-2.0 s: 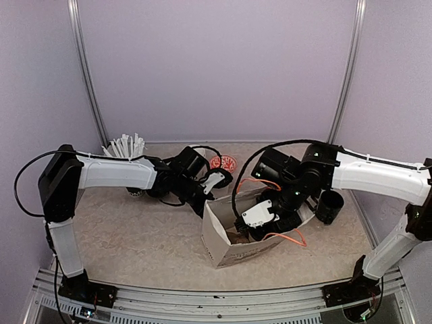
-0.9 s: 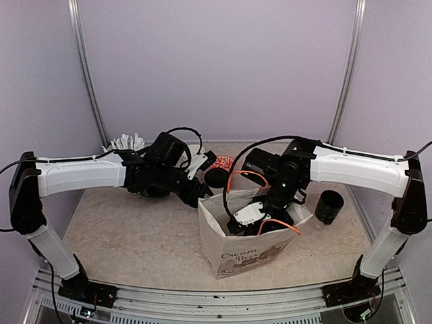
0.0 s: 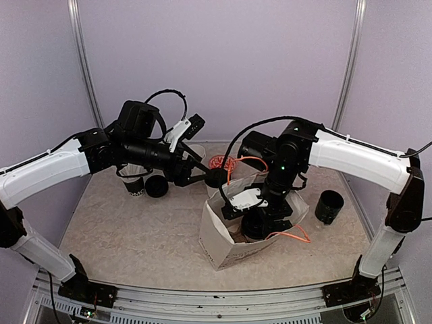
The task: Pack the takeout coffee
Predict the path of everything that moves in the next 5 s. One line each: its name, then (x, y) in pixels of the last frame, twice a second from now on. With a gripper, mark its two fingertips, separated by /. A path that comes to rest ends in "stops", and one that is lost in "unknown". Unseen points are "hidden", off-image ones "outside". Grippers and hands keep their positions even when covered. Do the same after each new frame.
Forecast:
white paper bag with orange handles: (250, 223) (248, 221) (243, 216) (244, 212) (246, 208) (247, 207) (246, 202) (246, 202) (247, 205) (249, 216) (254, 232)
white coffee cup with black lid: (254, 229) (254, 228) (248, 220) (250, 219) (252, 218) (254, 220) hidden hidden (256, 219) (258, 223) (259, 229)
brown cardboard cup carrier: (245, 238) (244, 236) (238, 228) (240, 227) (241, 227) hidden hidden hidden hidden (242, 229) (242, 231)
robot's left gripper: (201, 161)/(211, 175) (214, 166)/(221, 183) (221, 174)/(227, 189) (220, 165)/(229, 178) (216, 162)/(223, 170) (217, 161)/(223, 167) (220, 160)/(224, 164) (223, 162)/(226, 166) (218, 156)/(227, 166) (189, 119)/(204, 130) (198, 138)/(213, 148)
robot's right gripper: (265, 241)/(251, 213) (264, 241)/(250, 213) (262, 238)/(248, 210) (262, 237)/(248, 208) (259, 227)/(245, 197) (259, 214)/(245, 181) (261, 179)/(251, 139) (267, 147)/(267, 113) (255, 147)/(255, 147) (264, 193)/(264, 193) (270, 207)/(270, 207)

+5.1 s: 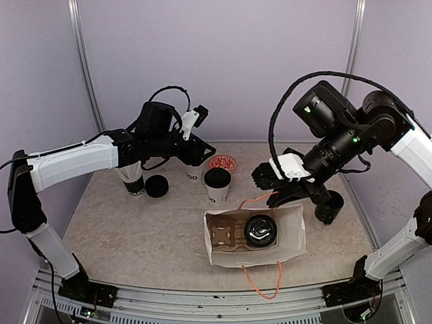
white paper bag with orange handles: (255, 236) (251, 211) (253, 197) (256, 193) stops
robot's left gripper: (199, 142)/(214, 151) (206, 139)/(221, 148) (202, 156)/(219, 166) (202, 158)/(219, 170) (205, 164)/(221, 176) (206, 163)/(222, 176) (208, 168)/(220, 177) (200, 173)/(209, 179) (203, 172)/(209, 175) (199, 168)/(215, 177) (208, 157)/(226, 170)
robot's right gripper: (270, 206)/(270, 205) (276, 176)/(276, 176) (283, 162)/(282, 161) (277, 165)/(275, 148) (277, 164)/(275, 148) (277, 164)/(275, 148) (277, 164)/(275, 148) (277, 164)/(275, 147) (277, 164)/(274, 148) (277, 165)/(275, 150) (282, 157)/(281, 149)

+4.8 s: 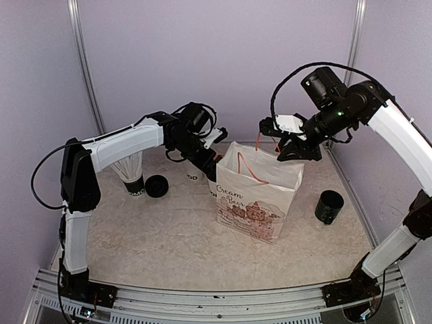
white coffee cup with black lid: (217, 182) (216, 180) (214, 182) (194, 194) (187, 213) (188, 218) (188, 218) (189, 218) (189, 217) (187, 204) (183, 170)
robot's left gripper: (203, 161)/(222, 174) (209, 164)/(227, 178) (210, 165)/(225, 176) (185, 175)/(201, 188) (178, 195)/(196, 213) (173, 196)/(193, 216) (174, 197)/(194, 215) (177, 202)/(192, 215) (179, 201)/(195, 215) (181, 199)/(195, 212) (167, 155)/(186, 166)

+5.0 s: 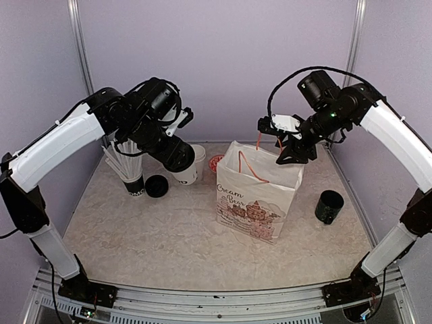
white paper bag with orange handles: (257, 192) (256, 194) (255, 195) (264, 198) (262, 204) (258, 212) (257, 214) (256, 216) (256, 221) (258, 235) (259, 241)
white coffee cup with black lid: hidden hidden hidden (271, 209) (267, 212) (264, 218) (263, 223) (262, 225) (263, 229) (264, 234) (265, 236)
white coffee cup with black lid: (182, 165) (206, 146) (230, 127) (244, 152) (251, 176) (243, 200) (235, 210) (230, 215) hidden hidden hidden
brown cardboard cup carrier: hidden hidden hidden hidden (251, 221) (247, 227) hidden hidden hidden (248, 238) (248, 238)
robot's left gripper: (167, 152)/(186, 162) (184, 118)/(204, 130) (209, 114)/(227, 133) (223, 136)/(239, 161) (236, 159)/(249, 186) (231, 181)/(243, 211) (223, 193)/(233, 222) (220, 194)/(230, 222) (223, 204)/(232, 234) (224, 216)/(230, 246) (227, 221)/(231, 252)
robot's right gripper: (278, 162)/(278, 146) (277, 159)/(278, 152) (273, 159)/(273, 158) (272, 161)/(272, 161) (269, 167)/(269, 167) (264, 173)/(264, 172) (263, 173)/(262, 172) (266, 175)/(261, 158) (280, 131)/(279, 116) (263, 165)/(264, 156) (258, 172)/(258, 164)

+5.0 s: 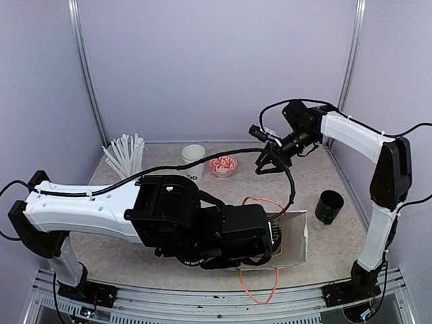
white paper bag with orange handles: (259, 241) (255, 241) (253, 241) (250, 237) (250, 231) (250, 227) (252, 232) (255, 236) (259, 238) stops
white coffee cup with black lid: (265, 236) (264, 238) (263, 238) (262, 238) (261, 236) (262, 235) (265, 244) (269, 251) stops
white coffee cup with black lid: hidden hidden hidden hidden hidden (231, 235) (234, 242) (237, 249) (239, 251) (241, 252) (237, 252)
robot's left gripper: (227, 221)/(231, 252) (228, 220)/(230, 249) (230, 221)/(231, 250) (228, 220)/(229, 247) (229, 217)/(230, 243) (228, 217)/(230, 241) (229, 219)/(233, 242) (233, 237)/(240, 260) (235, 238)/(243, 261) (239, 232)/(251, 265) (243, 225)/(256, 259)
robot's right gripper: (257, 172)/(258, 165) (255, 179)/(255, 172) (253, 187)/(253, 181) (251, 197)/(251, 191) (250, 207)/(249, 201) (252, 213)/(250, 208) (259, 215)/(257, 210) (265, 214)/(263, 208) (268, 217)/(266, 211) (269, 214)/(267, 207) (269, 208)/(267, 201)

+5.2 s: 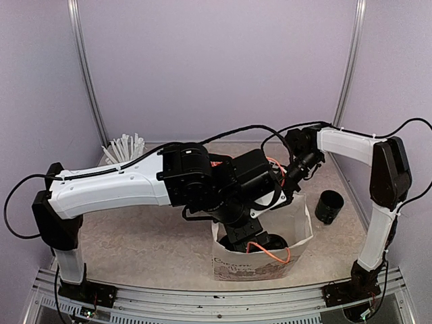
white paper-wrapped straw: (133, 162) (133, 162) (133, 162) (133, 162) (133, 162) (133, 162) (133, 158) (136, 135) (185, 142) (242, 178) (271, 187)
robot's left gripper: (245, 209)/(261, 244) (243, 175)/(261, 209) (219, 149)/(242, 182) (143, 148)/(162, 156) (121, 154)/(138, 157) (129, 155)/(139, 158) (130, 149)/(130, 149) (130, 105)/(131, 105) (161, 94)/(161, 94) (230, 143)/(230, 143) (273, 167)/(274, 167)
robot's right gripper: (268, 204)/(267, 197) (270, 196)/(269, 189) (271, 185)/(271, 177) (280, 163)/(282, 155) (277, 164)/(279, 156) (276, 165)/(278, 158) (276, 165)/(278, 158) (275, 162)/(278, 156) (276, 165)/(279, 159) (277, 167)/(280, 161) (277, 171)/(280, 165)

